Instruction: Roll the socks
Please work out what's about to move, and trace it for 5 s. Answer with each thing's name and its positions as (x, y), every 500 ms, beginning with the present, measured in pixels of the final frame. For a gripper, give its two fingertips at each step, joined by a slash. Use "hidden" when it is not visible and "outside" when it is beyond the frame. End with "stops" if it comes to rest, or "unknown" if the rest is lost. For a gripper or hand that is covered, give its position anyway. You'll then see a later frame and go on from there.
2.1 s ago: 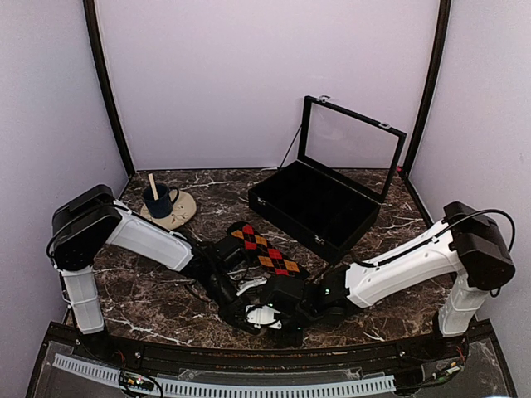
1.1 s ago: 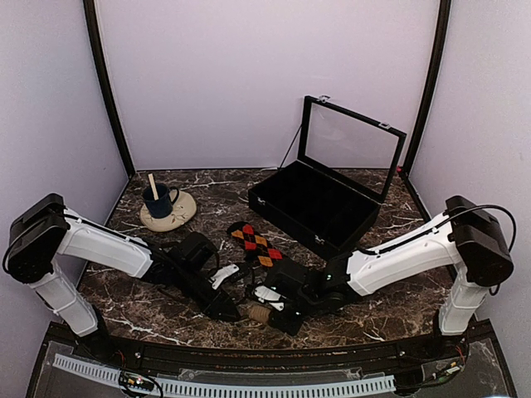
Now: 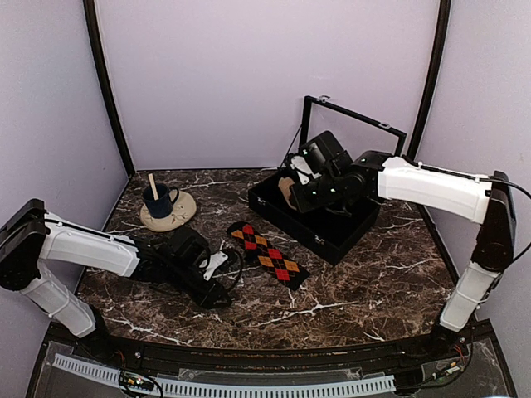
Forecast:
rolled tan sock: (289, 192) (318, 187) (320, 201) (321, 208) (322, 210) (322, 210) (322, 210) (322, 210) (322, 210) hidden (322, 210)
robot's left gripper: (223, 296)/(230, 302) (221, 289)/(229, 296) (221, 290)/(229, 295) (221, 291)/(229, 296) (221, 293)/(229, 298) (221, 293)/(229, 298) (221, 292)/(230, 297) (221, 291)/(230, 295) (220, 281)/(229, 285) (216, 267)/(226, 271) (212, 253)/(222, 254)
robot's right gripper: (292, 201)/(297, 199) (318, 194)/(323, 193) (322, 206)/(327, 205) (325, 215)/(329, 214) (324, 217)/(328, 215) (322, 217)/(329, 216) (321, 213)/(333, 210) (322, 196)/(335, 194) (299, 212)/(311, 206) (295, 264)/(299, 261) (291, 282)/(293, 281)

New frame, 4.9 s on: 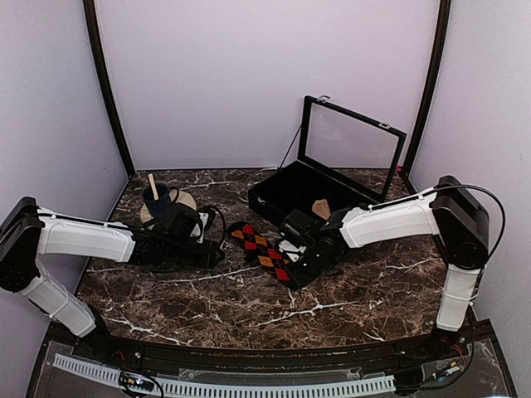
black, red and orange argyle sock: (268, 255) (256, 273) (248, 296) (248, 297) (248, 297) (248, 297) (249, 298) (249, 292) (249, 280) (250, 270) (254, 273)
robot's left gripper: (213, 254)/(223, 255) (212, 248)/(222, 248) (204, 249)/(214, 250) (198, 250)/(208, 251) (197, 252)/(206, 253) (195, 255)/(205, 255) (194, 256)/(203, 257) (192, 257)/(202, 258) (195, 256)/(205, 257) (204, 253)/(214, 255) (216, 252)/(225, 255)
robot's right gripper: (293, 282)/(295, 280) (266, 314)/(268, 313) (225, 347)/(232, 341) (242, 349)/(252, 333) (245, 355)/(252, 336) (246, 353)/(249, 342) (246, 348)/(246, 346) (232, 336)/(233, 335) (240, 280)/(240, 279) (257, 256)/(258, 256) (271, 259)/(271, 259)

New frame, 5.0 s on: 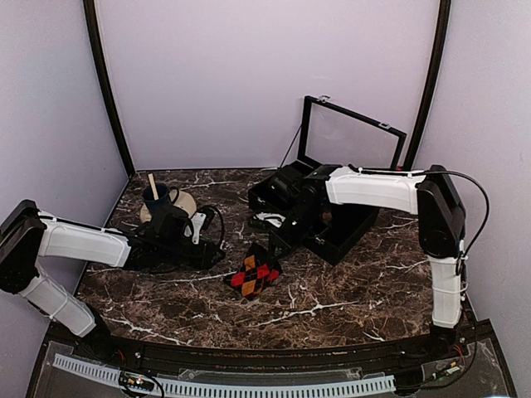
black, red and orange argyle sock: (254, 273) (255, 273) (259, 272) (260, 271) (260, 270) (258, 272) (256, 273) (255, 273) (254, 274) (249, 275) (247, 281)
robot's left gripper: (216, 252)/(224, 255) (228, 258)/(235, 262) (238, 276)/(245, 283) (235, 278)/(243, 284) (234, 279)/(241, 285) (225, 285)/(233, 290) (219, 281)/(227, 286) (244, 275)/(250, 281) (245, 282)/(249, 285) (245, 287)/(247, 288) (247, 298)/(249, 299)
robot's right gripper: (270, 260)/(271, 259) (275, 261)/(275, 261) (278, 261)/(279, 260) (279, 255)/(286, 252) (277, 244)/(285, 240) (254, 244)/(262, 242) (250, 264)/(253, 263) (252, 259)/(252, 259) (257, 262)/(258, 262) (244, 257)/(244, 257) (231, 266)/(231, 266)

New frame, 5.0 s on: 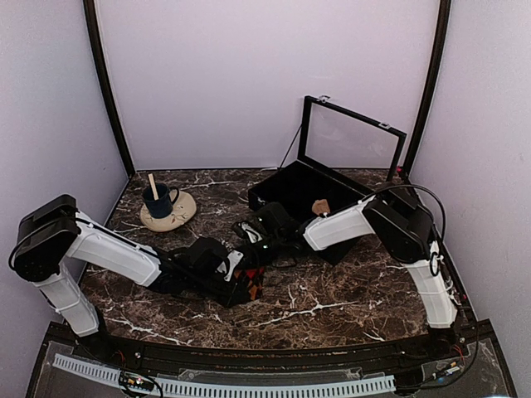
black, red and orange argyle sock: (247, 281) (246, 283) (244, 282) (244, 281) (241, 288) (241, 291) hidden hidden hidden (239, 292) (240, 294)
robot's left gripper: (247, 297)/(250, 299) (243, 302)/(249, 304) (235, 282)/(244, 286) (205, 279)/(214, 282) (184, 270)/(194, 272) (173, 271)/(197, 278) (168, 275)/(197, 283) (165, 274)/(194, 281) (165, 274)/(195, 282) (171, 272)/(200, 282) (185, 278)/(211, 294)
robot's right gripper: (232, 265)/(232, 265) (229, 269)/(230, 269) (230, 260)/(236, 257) (234, 253)/(241, 248) (243, 296)/(250, 282) (239, 305)/(245, 288) (241, 309)/(243, 292) (245, 308)/(246, 296) (246, 300)/(246, 298) (243, 304)/(244, 303) (245, 307)/(245, 307)

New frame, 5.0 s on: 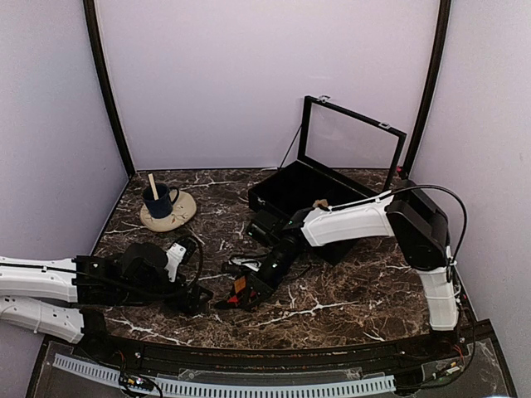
black, red and orange argyle sock: (240, 294) (243, 298) (245, 299) (247, 299) hidden hidden hidden hidden (259, 303) (261, 300) (264, 301)
robot's left gripper: (186, 279)/(212, 295) (202, 285)/(225, 306) (213, 288)/(232, 312) (230, 287)/(241, 318) (239, 297)/(243, 324) (242, 311)/(243, 325) (247, 318)/(247, 319) (250, 325)/(250, 326) (249, 321)/(249, 322) (251, 315)/(251, 315) (255, 320)/(255, 321)
robot's right gripper: (245, 307)/(246, 307) (247, 310)/(247, 310) (253, 314)/(253, 314) (254, 314)/(254, 314) (260, 315)/(260, 315) (265, 317)/(265, 317) (267, 318)/(268, 318) (268, 317)/(270, 316) (273, 312)/(277, 311) (278, 303)/(282, 301) (292, 296)/(296, 293)

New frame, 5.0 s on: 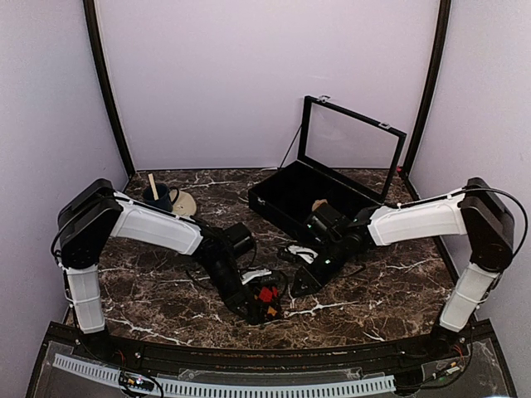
robot's left gripper: (255, 320)/(255, 321) (252, 318)/(252, 319) (250, 317)/(250, 317) (253, 314)/(253, 314) (253, 314)/(253, 314) (253, 312)/(253, 312) (247, 300)/(252, 301) (235, 284)/(241, 289) (238, 279)/(243, 289) (254, 307)/(253, 324) (263, 308)/(261, 326)
robot's right gripper: (293, 295)/(297, 291) (289, 286)/(294, 280) (277, 307)/(282, 292) (272, 320)/(274, 303) (273, 320)/(275, 303) (273, 313)/(274, 310) (275, 314)/(275, 313) (278, 316)/(279, 314) stops

